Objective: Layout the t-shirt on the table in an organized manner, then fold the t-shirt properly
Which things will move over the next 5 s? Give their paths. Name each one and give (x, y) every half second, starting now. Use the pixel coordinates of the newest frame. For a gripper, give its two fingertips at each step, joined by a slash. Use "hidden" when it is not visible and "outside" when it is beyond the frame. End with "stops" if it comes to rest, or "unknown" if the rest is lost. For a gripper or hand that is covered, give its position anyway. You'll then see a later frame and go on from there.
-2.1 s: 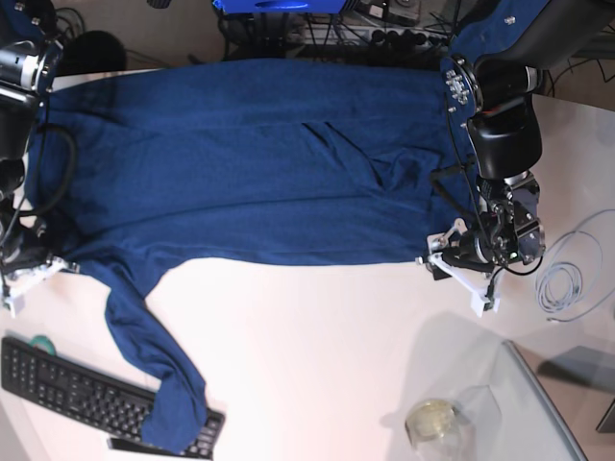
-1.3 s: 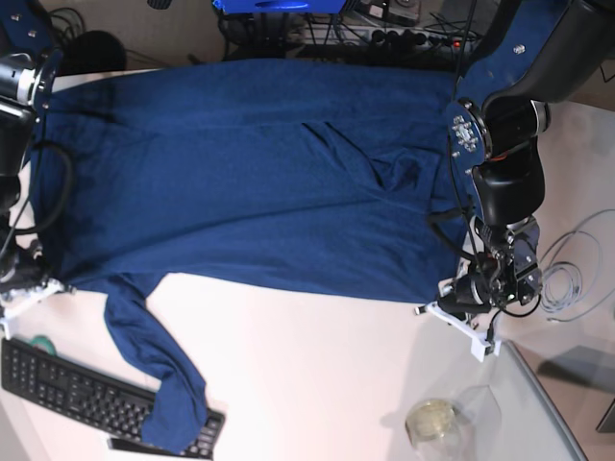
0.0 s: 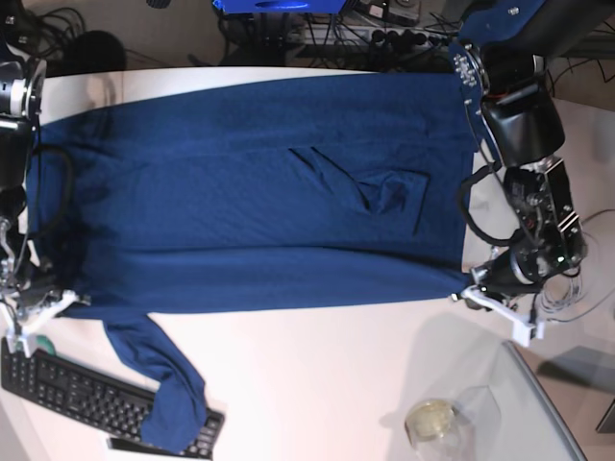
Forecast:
dark blue long-sleeved t-shirt: (240, 205) (237, 196) (235, 189) (236, 177) (239, 172) stops
robot's left gripper: (469, 300)/(468, 301) (476, 274)/(474, 274) (477, 240)/(475, 240) (469, 202)/(467, 202) (469, 188)/(467, 188) (469, 177)/(468, 178) (467, 160)/(465, 160) (465, 155)/(463, 155) (465, 157)/(463, 157) (513, 161)/(475, 167) (597, 118)/(566, 133)
robot's right gripper: (58, 317)/(58, 317) (46, 303)/(46, 303) (43, 285)/(43, 285) (23, 256)/(23, 256) (29, 224)/(29, 224) (30, 217)/(29, 216) (30, 216)/(29, 216) (30, 215)/(30, 214) (35, 208)/(27, 206) (24, 248)/outside (105, 316)/(67, 309)

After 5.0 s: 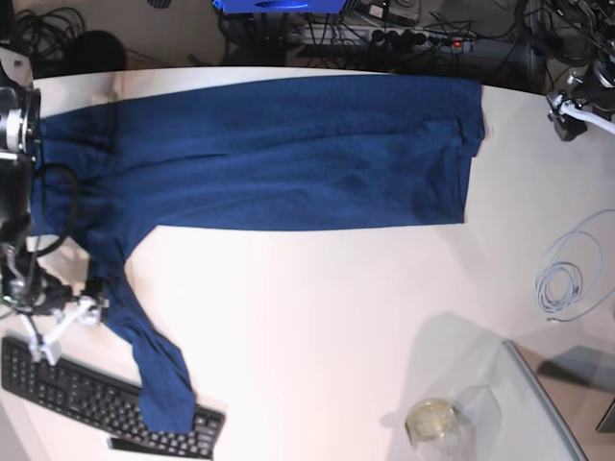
robot's left gripper: (594, 120)/(563, 134) (599, 114)/(567, 126) (589, 104)/(558, 117) (589, 104)/(559, 117) (589, 104)/(559, 117) (595, 108)/(564, 120) (595, 108)/(564, 120) (590, 105)/(560, 118) (591, 110)/(561, 123) (591, 110)/(561, 123) (573, 122)/(541, 132)
robot's right gripper: (100, 319)/(63, 312) (126, 318)/(99, 319) (135, 315)/(114, 316) (131, 306)/(110, 307) (120, 308)/(120, 308) (142, 307)/(122, 308) (145, 302)/(130, 302) (127, 304)/(100, 303) (114, 299)/(112, 299) (136, 310)/(136, 310) (140, 277)/(139, 277)

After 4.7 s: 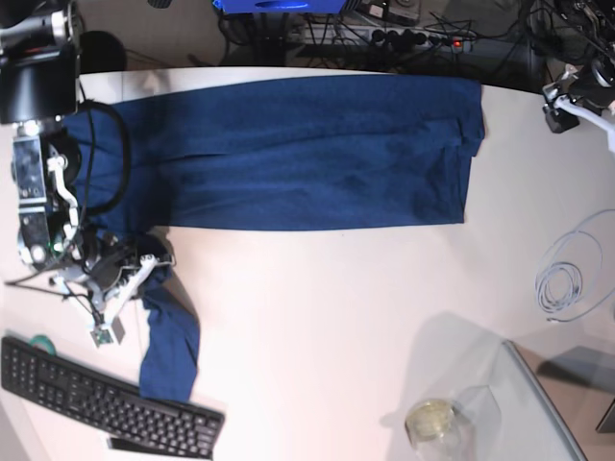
dark blue long-sleeved t-shirt: (245, 167) (246, 165) (247, 164) (247, 164) (247, 164) (247, 164) (251, 158) stops
robot's left gripper: (583, 115)/(552, 126) (573, 122)/(541, 132) (573, 122)/(541, 132) (575, 119)/(543, 129) (583, 105)/(553, 116) (583, 105)/(552, 116) (588, 106)/(557, 116) (603, 96)/(572, 104) stops
robot's right gripper: (140, 300)/(139, 301) (148, 256)/(147, 256) (171, 207)/(170, 207) (173, 275)/(146, 277) (164, 293)/(138, 286) (156, 301)/(155, 301) (233, 275)/(233, 275) (358, 225)/(358, 225) (388, 205)/(388, 205) (389, 169)/(388, 170) (385, 196)/(361, 206)

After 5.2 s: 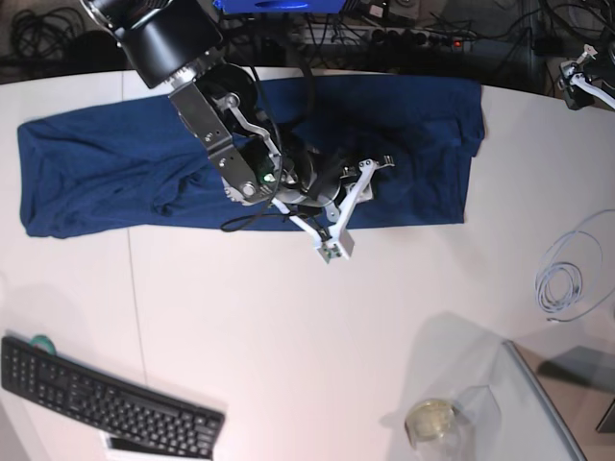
robot's left gripper: (602, 94)/(570, 102) (594, 82)/(563, 91) (593, 82)/(563, 91) (593, 82)/(563, 91) (593, 82)/(563, 91) (587, 81)/(557, 90) (585, 80)/(554, 90) (539, 121)/(501, 121) (501, 146)/(466, 146) (513, 136)/(478, 136) (499, 146)/(499, 146)
robot's right gripper: (373, 199)/(351, 205) (367, 194)/(346, 198) (381, 189)/(369, 192) (417, 187)/(417, 187) (460, 199)/(460, 199) (486, 187)/(486, 187) (508, 181)/(482, 207) (335, 234)/(282, 253) (248, 200)/(198, 208) stops

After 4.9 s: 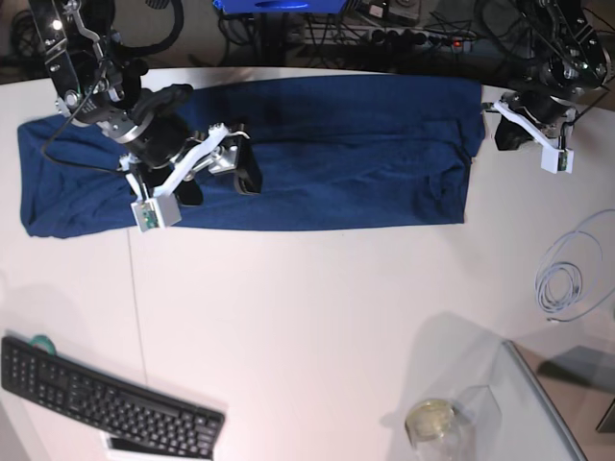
dark blue long-sleeved t-shirt: (253, 157) (253, 157) (253, 157) (258, 157) (273, 157) (287, 157) (322, 158) (324, 156) (284, 156) (278, 156) (274, 157)
robot's left gripper: (499, 145)/(499, 145) (499, 149)/(497, 149) (502, 139)/(461, 142) (473, 153)/(433, 154) (470, 149)/(431, 150) (434, 147)/(430, 147) (516, 167)/(513, 167) (506, 156)/(502, 155) (403, 146)/(399, 144) (356, 168)/(352, 166) (334, 169)/(330, 167)
robot's right gripper: (251, 199)/(200, 207) (250, 196)/(200, 203) (250, 196)/(201, 203) (251, 196)/(201, 203) (255, 196)/(205, 202) (255, 196)/(205, 203) (252, 192)/(202, 199) stops

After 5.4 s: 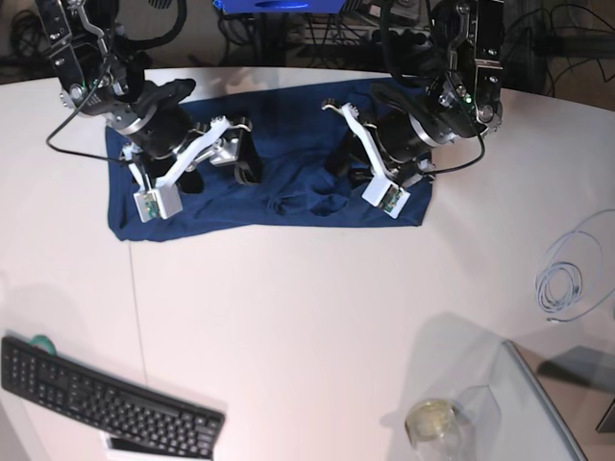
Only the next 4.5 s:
robot's left gripper: (331, 170)/(327, 168) (327, 179)/(293, 154) (349, 187)/(315, 163) (402, 175)/(402, 175) (337, 153)/(337, 153) (256, 105)/(256, 105) (440, 151)/(440, 151) (584, 82)/(584, 82) (578, 64)/(578, 64) (578, 65)/(578, 65)
robot's right gripper: (251, 189)/(201, 195) (252, 189)/(202, 195) (252, 190)/(202, 196) (254, 186)/(204, 193) (254, 183)/(204, 190) (253, 183)/(204, 189) (306, 175)/(255, 200) (404, 158)/(374, 187) (383, 173)/(351, 200) (345, 191)/(324, 203)

